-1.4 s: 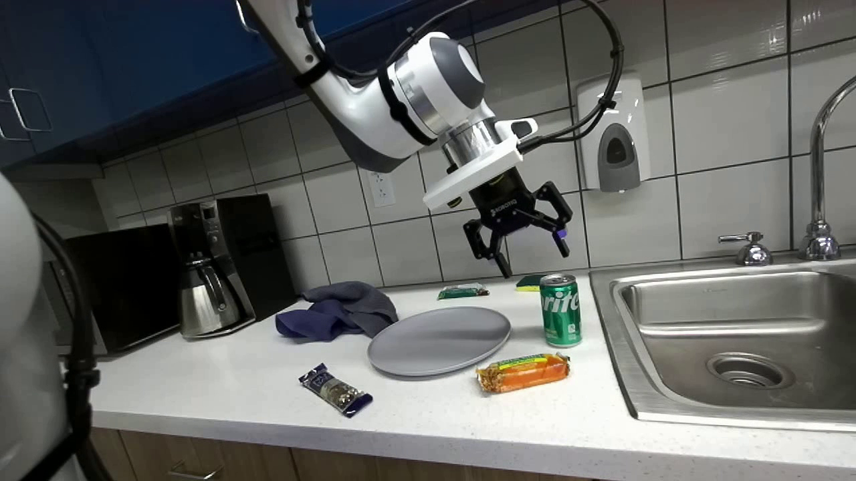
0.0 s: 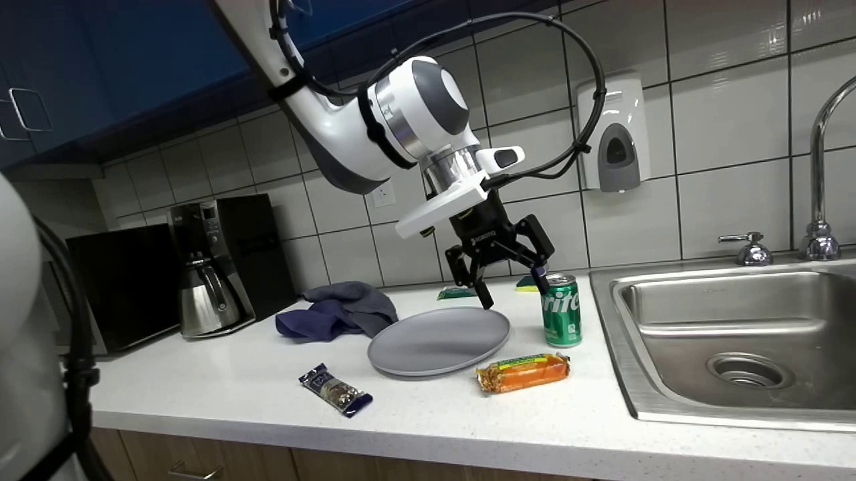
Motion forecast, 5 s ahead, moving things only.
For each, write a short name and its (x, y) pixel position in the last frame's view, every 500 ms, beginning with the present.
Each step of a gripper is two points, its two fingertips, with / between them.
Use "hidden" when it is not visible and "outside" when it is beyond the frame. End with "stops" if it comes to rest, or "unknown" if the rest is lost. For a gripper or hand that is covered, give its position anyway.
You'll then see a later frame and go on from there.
gripper: (545, 293)/(491, 308) (530, 312)/(478, 316) (536, 329)/(484, 326) (535, 350)/(487, 337) (539, 362)/(493, 343) (538, 365)/(492, 347) (538, 367)/(492, 348) (536, 376)/(496, 350) (548, 388)/(512, 355) (549, 396)/(515, 362) (544, 396)/(509, 363)

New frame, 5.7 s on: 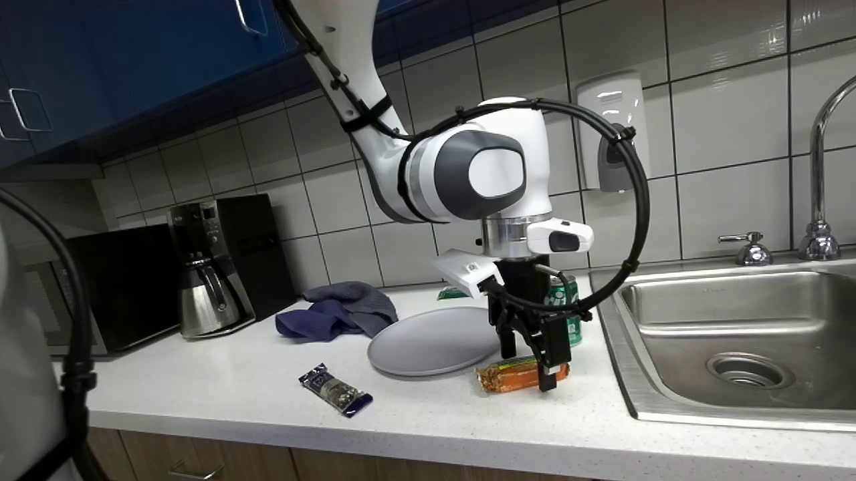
orange snack bar: (523, 373) (524, 373) (527, 374) (511, 356) (494, 338) (468, 329) (464, 337) (467, 343) stops
gripper: (549, 389)/(509, 360) (543, 382)/(519, 365) (544, 377)/(525, 365) (537, 361)/(519, 350) (514, 340)/(496, 331) (480, 329)/(464, 322) (476, 337)/(460, 331) (484, 341)/(468, 335) (493, 338)/(460, 326) (488, 332)/(447, 322) (457, 331)/(410, 327)

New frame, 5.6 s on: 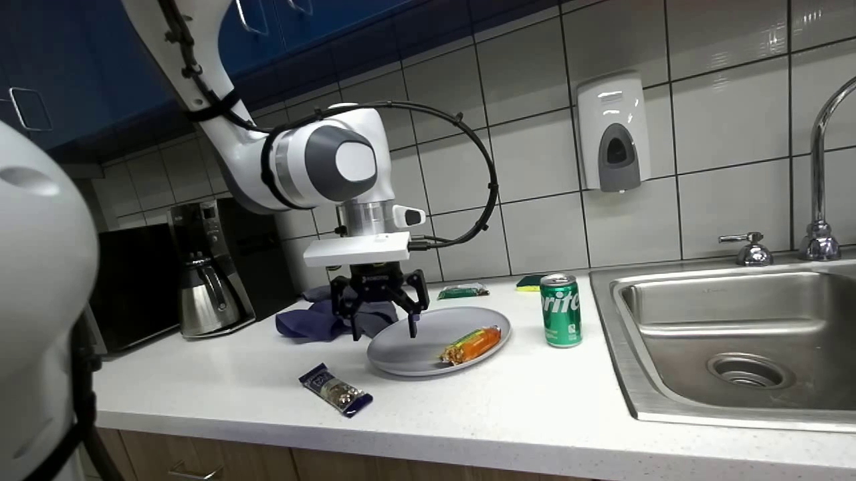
dark blue snack bar: (336, 390) (336, 390) (336, 390) (336, 390) (336, 390) (336, 390) (336, 390) (336, 390) (337, 390) (339, 388) (352, 380)
gripper: (412, 335)/(360, 339) (397, 337)/(343, 348) (397, 338)/(342, 349) (386, 337)/(333, 351) (360, 337)/(309, 357) (353, 346)/(303, 369) (354, 360)/(304, 384) (354, 369)/(304, 395) (351, 373)/(314, 394) (341, 378)/(323, 388) (347, 373)/(330, 383)

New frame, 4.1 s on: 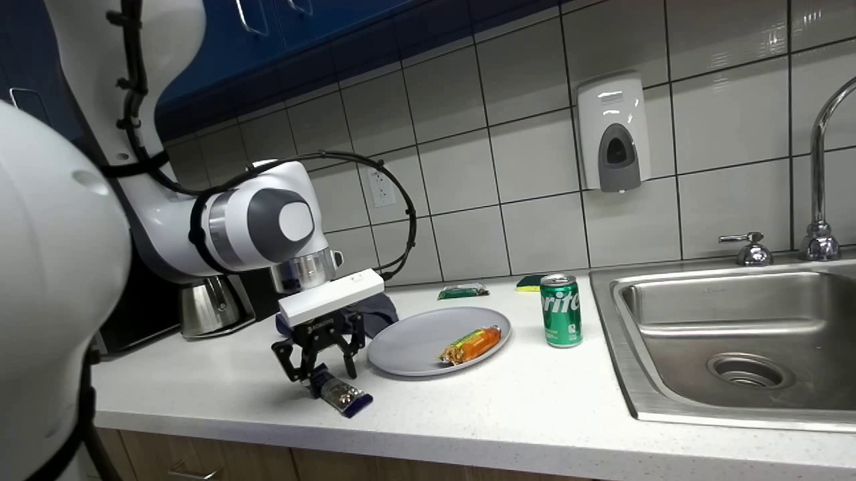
dark blue snack bar: (337, 390) (340, 388) (354, 379) (386, 357) (408, 344) (415, 344) (413, 347) (410, 350) stops
gripper: (350, 375)/(316, 394) (341, 378)/(323, 388) (351, 370)/(333, 381) (385, 346)/(368, 356) (408, 334)/(392, 343) (415, 335)/(399, 344) (407, 332)/(392, 341) (412, 336)/(387, 350) (422, 320)/(381, 342) (445, 303)/(401, 322) (446, 301)/(402, 319)

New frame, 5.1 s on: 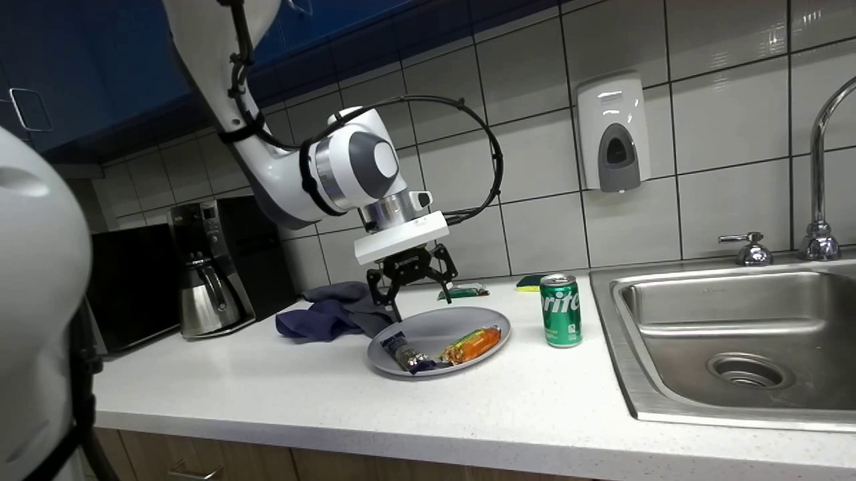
gripper: (446, 302)/(402, 320) (465, 300)/(421, 316) (461, 313)/(422, 321) (463, 303)/(428, 305) (475, 288)/(444, 288) (479, 287)/(449, 286) (479, 287)/(449, 285) (479, 287)/(449, 285) (479, 287)/(449, 286) (481, 296)/(452, 293) (474, 286)/(448, 281)

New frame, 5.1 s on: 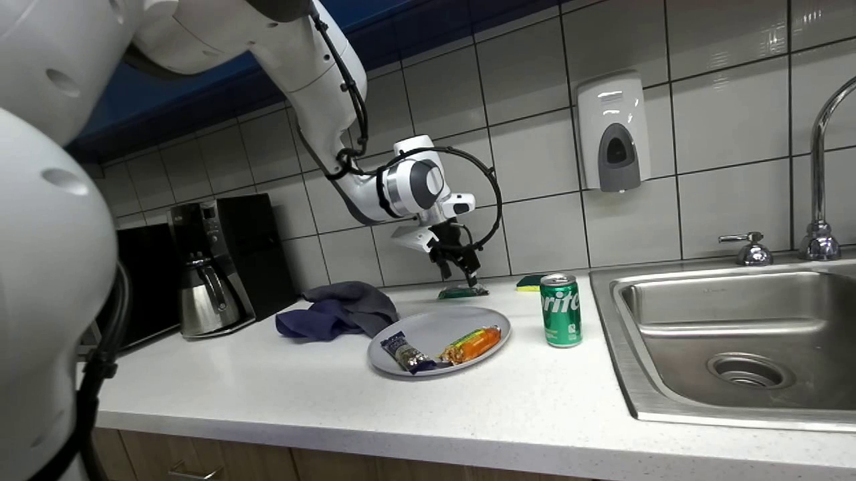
gripper: (473, 284)/(448, 278) (472, 287)/(450, 279) (469, 289)/(450, 280) (467, 289)/(451, 279) (470, 293)/(456, 283) stops

